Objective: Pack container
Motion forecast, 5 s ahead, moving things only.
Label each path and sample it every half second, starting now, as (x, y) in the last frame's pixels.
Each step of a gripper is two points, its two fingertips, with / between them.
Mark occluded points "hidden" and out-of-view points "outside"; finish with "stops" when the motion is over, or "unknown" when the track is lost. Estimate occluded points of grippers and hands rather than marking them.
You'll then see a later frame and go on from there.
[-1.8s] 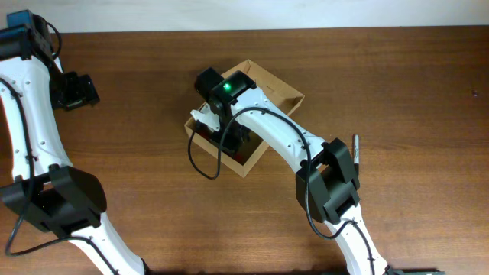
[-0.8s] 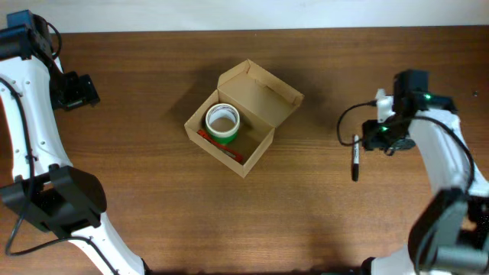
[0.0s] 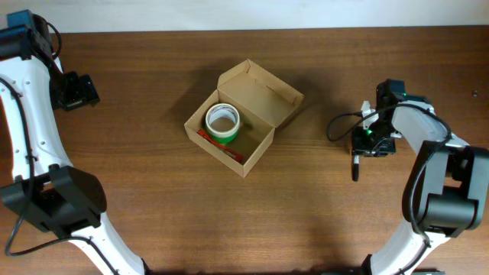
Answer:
black and white marker: (355, 157) (345, 115) (338, 90) hidden (221, 135) (217, 145) (218, 150) (219, 155) (218, 154) (218, 153) (218, 150)
cardboard box with hinged lid: (244, 117) (244, 117) (244, 117) (244, 117) (244, 117) (244, 117) (243, 120) (241, 123) (240, 122) (235, 118) (229, 113)
robot's left gripper: (50, 122)/(93, 106) (50, 122)/(93, 106) (50, 122)/(93, 106) (50, 122)/(93, 106) (50, 122)/(93, 106) (50, 122)/(93, 106) (50, 122)/(93, 106) (56, 107)/(96, 89) (130, 87)/(130, 87) (166, 96)/(166, 96) (167, 99)/(167, 99)
robot's right gripper: (354, 154)/(363, 155) (360, 147)/(360, 147) (268, 79)/(268, 79) (223, 120)/(223, 120) (217, 133)/(217, 133) (219, 147)/(219, 147) (219, 156)/(226, 145) (239, 107)/(248, 96) (350, 73)/(350, 73) (295, 125)/(295, 125) (275, 99)/(275, 99)

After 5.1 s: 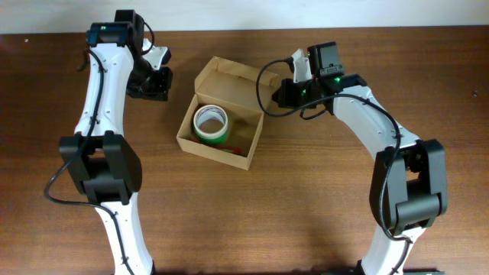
black and white marker: (218, 149) (218, 149) (227, 149) (234, 148) (238, 148) (238, 148) (237, 150) (237, 151) (237, 151) hidden hidden
cardboard box with hinged lid: (227, 112) (227, 112) (233, 112) (238, 112) (240, 112) (240, 112) (243, 108) (244, 109) (244, 115) (241, 129) (240, 134)
red utility knife: (215, 146) (215, 146) (225, 146) (231, 146) (234, 146) (234, 146) (234, 147) (234, 148) (234, 148) hidden hidden
robot's left gripper: (167, 98)/(167, 98) (168, 110)/(168, 110) (188, 126)/(188, 126) (192, 108)/(192, 108) (201, 97)/(201, 97) (210, 98)/(210, 98) (222, 79)/(222, 79) (223, 82)/(223, 82) (212, 46)/(212, 46) (208, 60)/(208, 60) (192, 72)/(192, 72)
robot's right gripper: (273, 97)/(273, 97) (286, 96)/(286, 96) (309, 97)/(309, 97) (302, 104)/(302, 104) (289, 100)/(289, 100) (267, 102)/(267, 102) (277, 92)/(277, 92) (269, 82)/(269, 82) (260, 66)/(260, 66) (246, 112)/(246, 112) (250, 140)/(250, 140)

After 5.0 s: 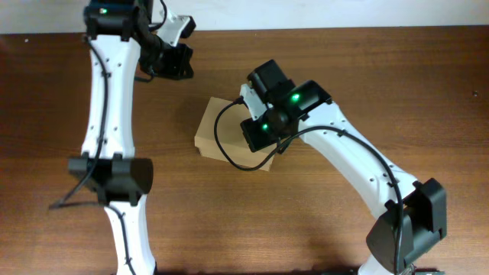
robot's left gripper: (192, 72)/(192, 72) (185, 81)/(185, 81) (202, 126)/(202, 126) (208, 149)/(208, 149) (203, 129)/(203, 129) (99, 58)/(125, 57) (61, 65)/(113, 59) stops
robot's right gripper: (250, 140)/(250, 140) (263, 146)/(263, 146) (263, 148)/(263, 148) (263, 148)/(263, 148) (275, 132)/(275, 132) (347, 75)/(374, 74) (363, 74)/(411, 76) (364, 70)/(411, 72) (386, 132)/(440, 134) (346, 171)/(387, 164) (333, 177)/(370, 168)

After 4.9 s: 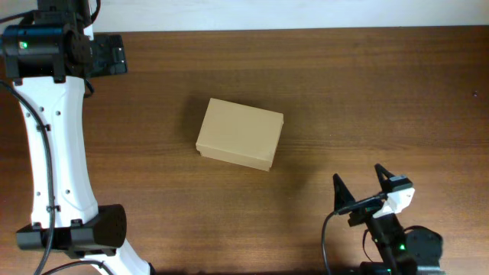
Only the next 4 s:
robot's left gripper: (61, 65)/(113, 59) (61, 65)/(113, 59) (61, 69)/(114, 64) (25, 108)/(89, 90) (63, 165)/(114, 148) (93, 174)/(136, 160) (101, 179)/(143, 166) stops
robot's right gripper: (336, 175)/(375, 166) (329, 179)/(365, 171) stops

